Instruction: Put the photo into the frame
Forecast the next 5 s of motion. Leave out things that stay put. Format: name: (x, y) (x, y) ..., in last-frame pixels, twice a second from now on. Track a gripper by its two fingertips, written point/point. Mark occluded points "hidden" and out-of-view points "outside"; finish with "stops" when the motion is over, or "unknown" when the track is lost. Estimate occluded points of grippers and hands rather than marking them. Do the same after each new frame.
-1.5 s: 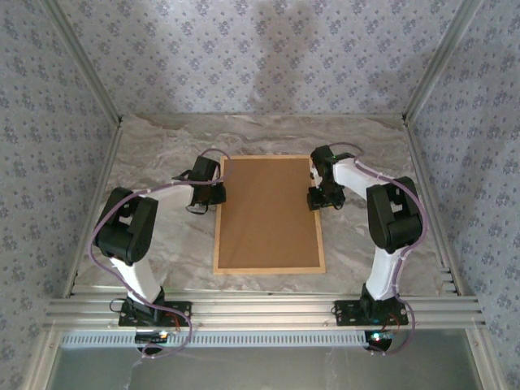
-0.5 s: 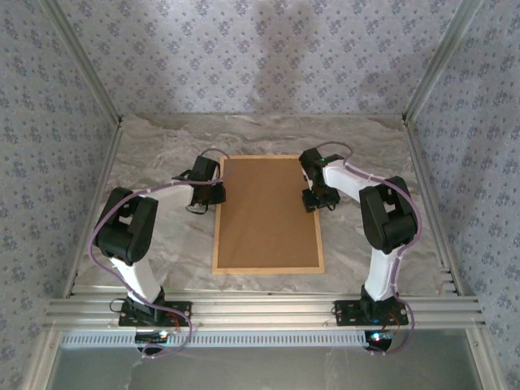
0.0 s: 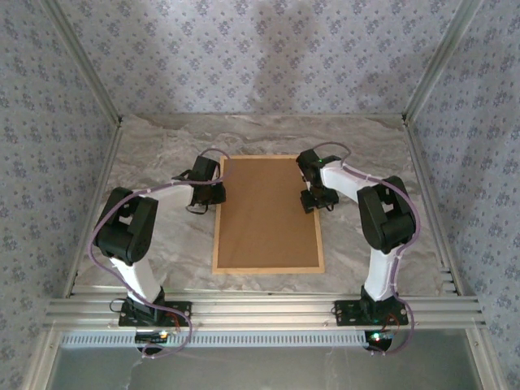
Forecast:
robot's right gripper: (310, 210)/(326, 205) (308, 210)/(325, 205) (315, 222)/(333, 219) (316, 250)/(331, 247) (314, 250)/(328, 248) (311, 251)/(324, 248) (309, 246)/(324, 243) (314, 246)/(326, 244) (313, 247)/(324, 245) (310, 249)/(321, 247) (311, 245)/(324, 243)

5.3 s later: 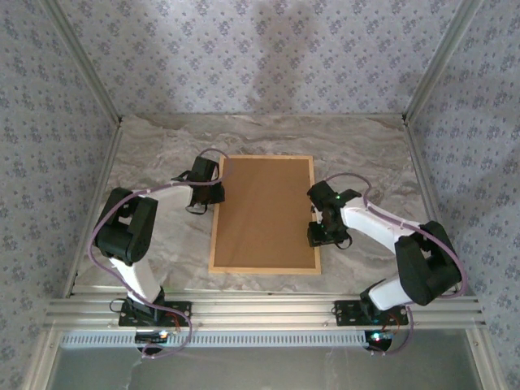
robot's left gripper: (217, 196)/(221, 195) (217, 196)/(221, 195) (217, 196)/(221, 195) (214, 197)/(223, 196) (210, 179)/(223, 178) (209, 182)/(216, 182) (211, 186)/(218, 185) (212, 186)/(220, 185) stops
robot's right gripper: (315, 244)/(327, 242) (307, 212)/(321, 214) (310, 198)/(318, 200) (310, 198)/(316, 199) stops

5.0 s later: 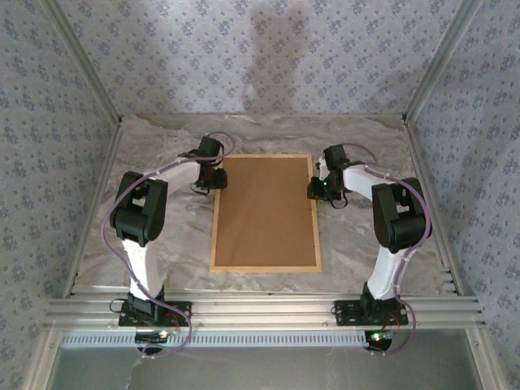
robot's left gripper: (213, 186)/(223, 185) (214, 186)/(224, 185) (213, 184)/(226, 183) (214, 183)/(229, 182) (204, 201)/(215, 200) (206, 210)/(214, 209) (206, 214)/(215, 213) (209, 214)/(218, 213) (211, 216)/(221, 214) (206, 215)/(220, 214) (200, 215)/(216, 213)

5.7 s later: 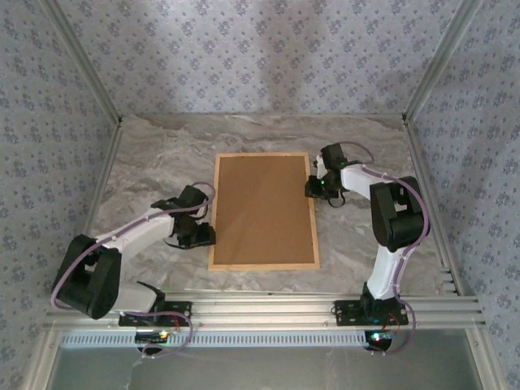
robot's left gripper: (202, 244)/(212, 243) (203, 247)/(213, 246) (204, 248)/(216, 246) (204, 247)/(220, 246) (203, 246)/(220, 246) (203, 246)/(221, 246) (199, 240)/(219, 241) (198, 214)/(216, 208) (209, 209)/(225, 203) (217, 211)/(232, 206) (228, 234)/(244, 235)
robot's right gripper: (307, 194)/(312, 195) (307, 194)/(312, 195) (307, 193)/(312, 194) (308, 192)/(313, 193) (308, 192)/(313, 193) (308, 192)/(313, 193) (308, 192)/(313, 192) (304, 186)/(316, 188) (300, 189)/(315, 192) (297, 182)/(310, 185) (273, 162)/(286, 164)

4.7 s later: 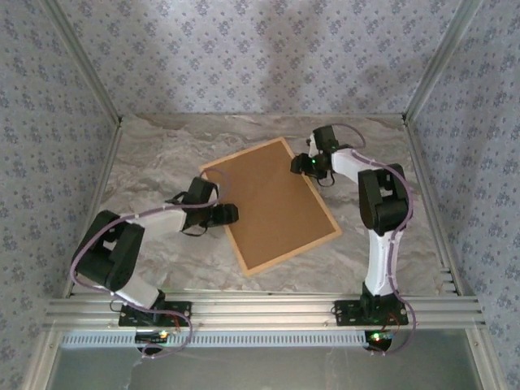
wooden picture frame with brown backing: (266, 202) (266, 202) (265, 202) (264, 206) (262, 210) (262, 213) stops
robot's left gripper: (221, 220)/(237, 216) (218, 211)/(235, 211) (204, 170)/(222, 168) (213, 168)/(230, 168) (209, 181)/(219, 181) (197, 211)/(202, 210) stops
robot's right gripper: (292, 170)/(304, 173) (281, 169)/(296, 170) (319, 202)/(341, 204) (320, 207)/(341, 212) (318, 202)/(336, 207) (308, 187)/(325, 190) (324, 192)/(341, 194) (329, 201)/(343, 202) (326, 203)/(340, 203) (324, 203)/(338, 203) (322, 203)/(336, 203)

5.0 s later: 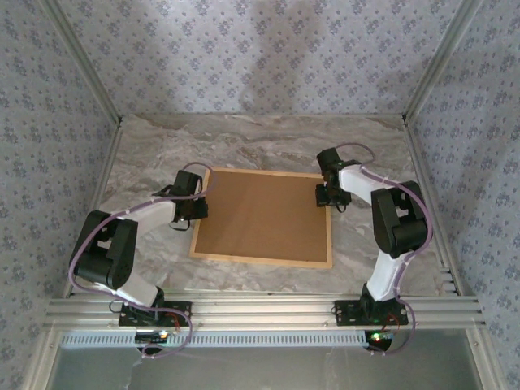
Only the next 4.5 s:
robot's right gripper: (322, 203)/(336, 203) (322, 203)/(337, 202) (326, 217)/(341, 218) (328, 235)/(341, 235) (325, 234)/(338, 235) (324, 231)/(339, 232) (328, 234)/(340, 235) (325, 234)/(338, 235) stops

